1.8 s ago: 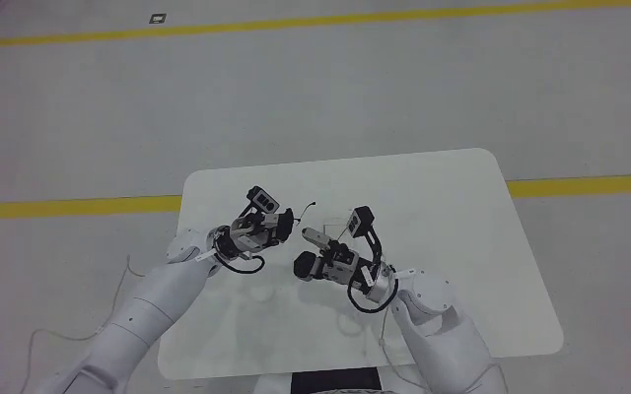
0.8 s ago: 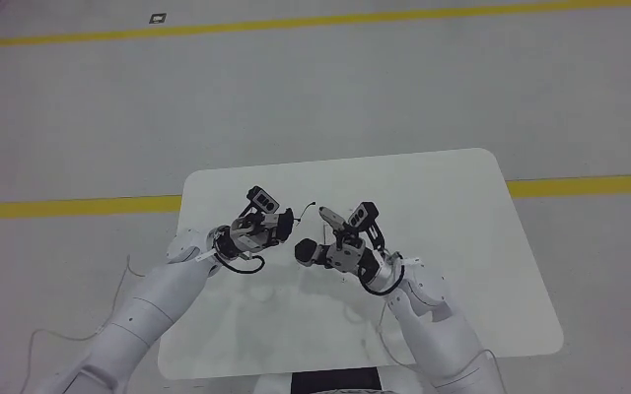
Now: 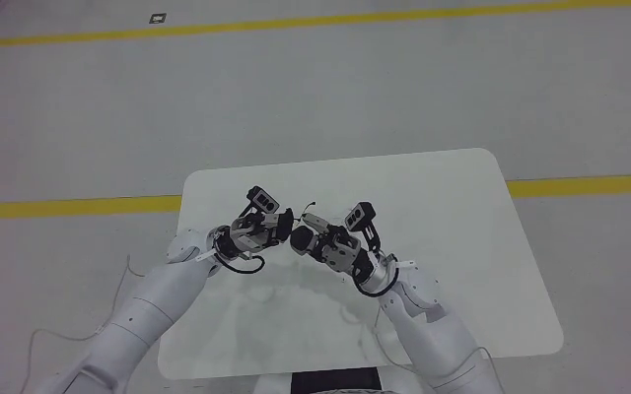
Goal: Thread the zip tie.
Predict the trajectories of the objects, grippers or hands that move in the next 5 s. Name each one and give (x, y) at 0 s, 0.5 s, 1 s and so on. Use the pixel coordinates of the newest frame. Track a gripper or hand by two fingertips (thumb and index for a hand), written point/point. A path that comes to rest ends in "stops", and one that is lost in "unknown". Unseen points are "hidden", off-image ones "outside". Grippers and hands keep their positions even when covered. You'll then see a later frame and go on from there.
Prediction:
robot's right gripper: (306, 214)/(292, 234) (305, 217)/(293, 231) (300, 221)/(293, 229) (309, 214)/(298, 226) (309, 212)/(295, 230) (313, 213)/(299, 229) (327, 219)/(301, 239) (322, 214)/(317, 216) (303, 223)/(315, 210) (300, 225)/(321, 206) (295, 229)/(321, 204)

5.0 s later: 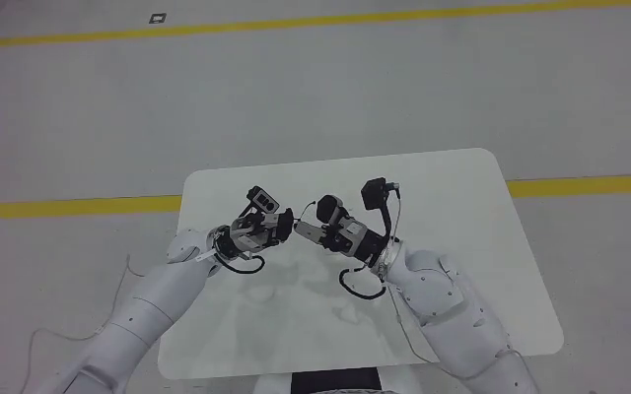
robot's right gripper: (295, 229)/(321, 204) (297, 231)/(323, 204) (297, 223)/(310, 210) (300, 225)/(314, 210) (298, 233)/(315, 213) (294, 239)/(308, 219) (294, 231)/(303, 219) (294, 230)/(301, 220) (292, 229)/(299, 219) (294, 222)/(295, 222) (299, 219)/(299, 219)

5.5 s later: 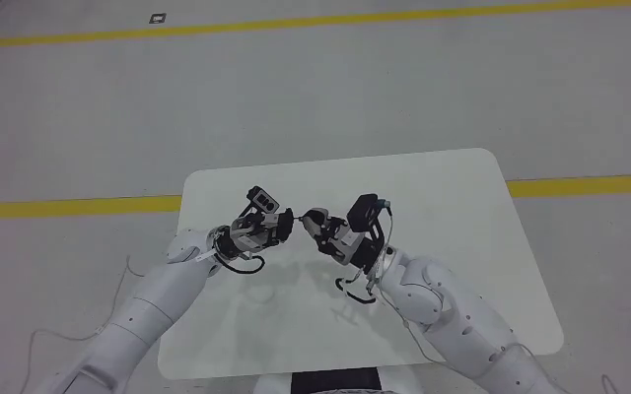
black zip tie: (310, 219) (311, 219) (312, 218) (312, 217) (313, 215) (314, 213) (315, 210) (317, 208) (315, 210) (308, 215) (307, 220)
robot's right gripper: (302, 217)/(302, 217) (304, 217)/(305, 216) (305, 215)/(305, 215) (306, 215)/(306, 215) (307, 214)/(308, 214) (309, 213)/(309, 213) (313, 210)/(313, 210) (316, 208)/(317, 208) (310, 215)/(330, 202) (328, 216)/(361, 199) (356, 205)/(376, 194)

